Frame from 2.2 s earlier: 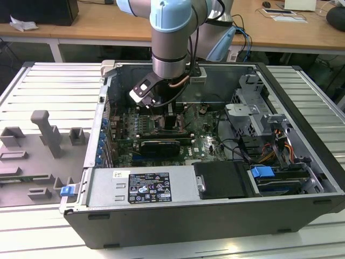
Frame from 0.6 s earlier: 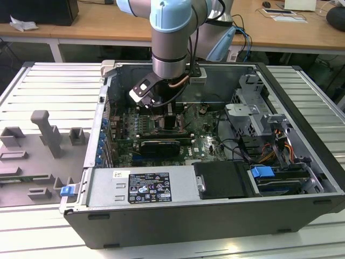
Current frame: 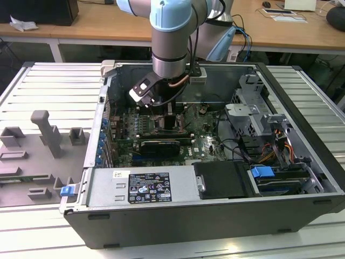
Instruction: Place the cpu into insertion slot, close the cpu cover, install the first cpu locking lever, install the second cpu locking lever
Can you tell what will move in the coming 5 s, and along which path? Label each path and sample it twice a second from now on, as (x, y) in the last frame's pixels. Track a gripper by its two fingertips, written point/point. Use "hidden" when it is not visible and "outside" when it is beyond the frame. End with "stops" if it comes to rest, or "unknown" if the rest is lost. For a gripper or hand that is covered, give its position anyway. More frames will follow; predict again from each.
gripper: (169, 130)/(167, 118) (168, 127)/(168, 118) (168, 124)/(168, 121) (168, 122)/(168, 122) (168, 122)/(168, 121) (168, 121)/(168, 121) (168, 119)/(168, 119) (168, 118)/(168, 118) (170, 115)/(170, 115) (170, 109)/(170, 109) (172, 109)/(172, 109)

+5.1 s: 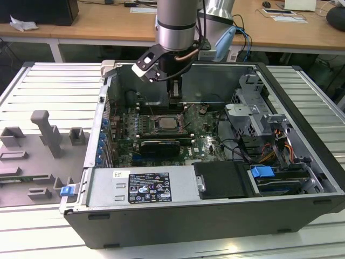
gripper: (173, 109)/(173, 109) (173, 107)/(173, 107) (176, 106)/(176, 106) (179, 104)/(179, 104) (184, 104)/(184, 104) (186, 106)/(186, 106) (186, 106)/(186, 106) (190, 106)/(190, 106) (197, 108)/(197, 107) (201, 108)/(201, 108) (203, 109)/(203, 109)

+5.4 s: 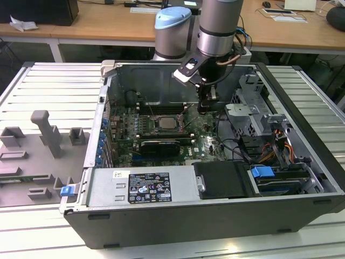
gripper: (202, 112)/(202, 111) (200, 112)/(200, 112) (199, 112)/(199, 112) (199, 112)/(199, 112) (198, 112)/(198, 112) (198, 112)/(198, 112) (197, 112)/(197, 112) (196, 112)/(196, 112) stops

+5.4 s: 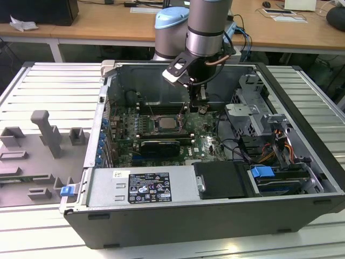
metal CPU socket cover: (181, 113) (180, 113) (180, 113) (180, 113) (180, 113) (177, 115) (174, 118) (171, 120) (168, 122) stops
gripper: (193, 112)/(193, 112) (192, 112)/(192, 112) (191, 112)/(191, 112) (191, 112)/(191, 112) (190, 112)/(190, 112) (189, 112)/(189, 112) (187, 112)/(187, 112) (186, 112)/(186, 112) (185, 112)/(185, 112) stops

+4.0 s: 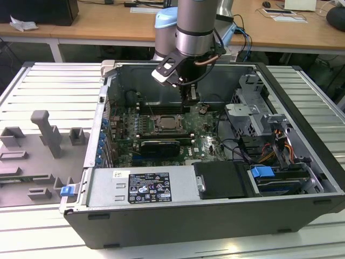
gripper: (185, 112)/(185, 112) (184, 112)/(184, 112) (183, 112)/(183, 112) (182, 112)/(182, 112) (181, 112)/(181, 112) (180, 112)/(180, 112) (179, 112)/(179, 112) (178, 112)/(178, 112) (177, 112)/(177, 112) (176, 112)/(176, 112) (174, 112)/(174, 112)

